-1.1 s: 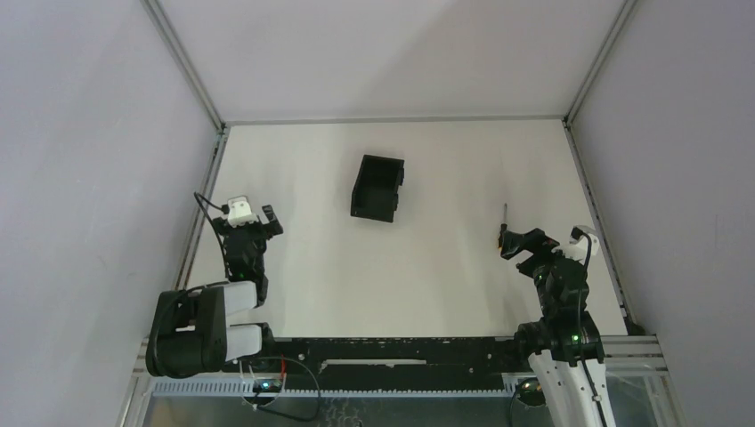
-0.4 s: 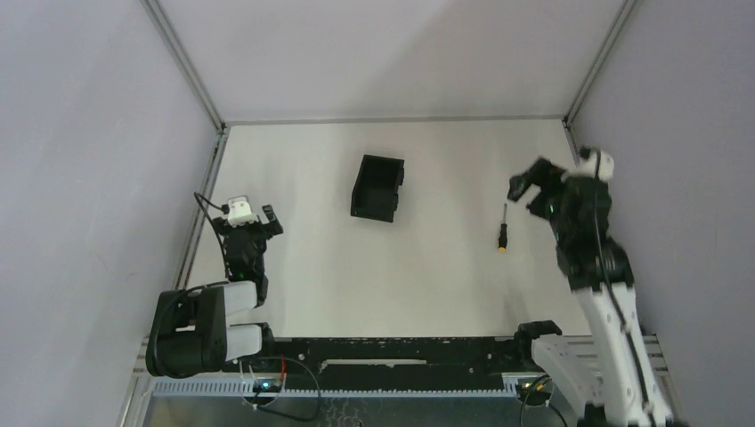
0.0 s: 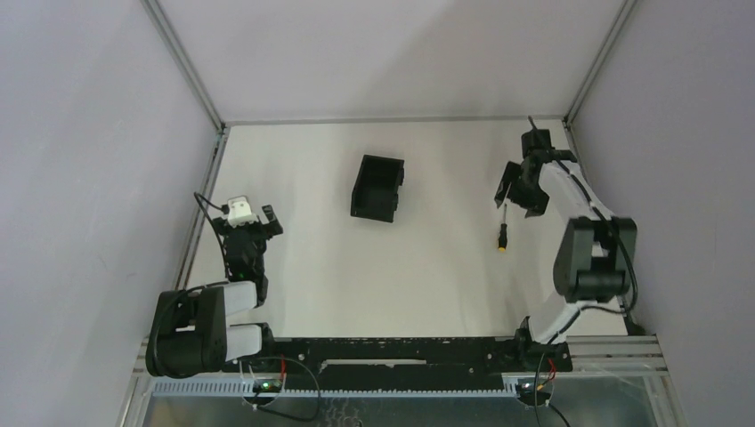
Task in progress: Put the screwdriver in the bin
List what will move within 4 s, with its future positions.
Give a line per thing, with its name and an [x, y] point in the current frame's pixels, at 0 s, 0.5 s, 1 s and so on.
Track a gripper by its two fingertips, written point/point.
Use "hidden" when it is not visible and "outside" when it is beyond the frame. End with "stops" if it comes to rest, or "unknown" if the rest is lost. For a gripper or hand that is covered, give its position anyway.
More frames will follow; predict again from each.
black and yellow screwdriver: [504, 228] [506, 222] [516, 179] [470, 170] [371, 178] [377, 190] [382, 195] stops
right gripper: [497, 205]/[526, 216] [502, 225]/[509, 227] [512, 184]/[518, 185] [466, 174]/[473, 175] [369, 180]/[376, 178] [373, 191]/[382, 189] [369, 178]/[399, 174] [414, 210]/[439, 210] [459, 241]/[479, 246]

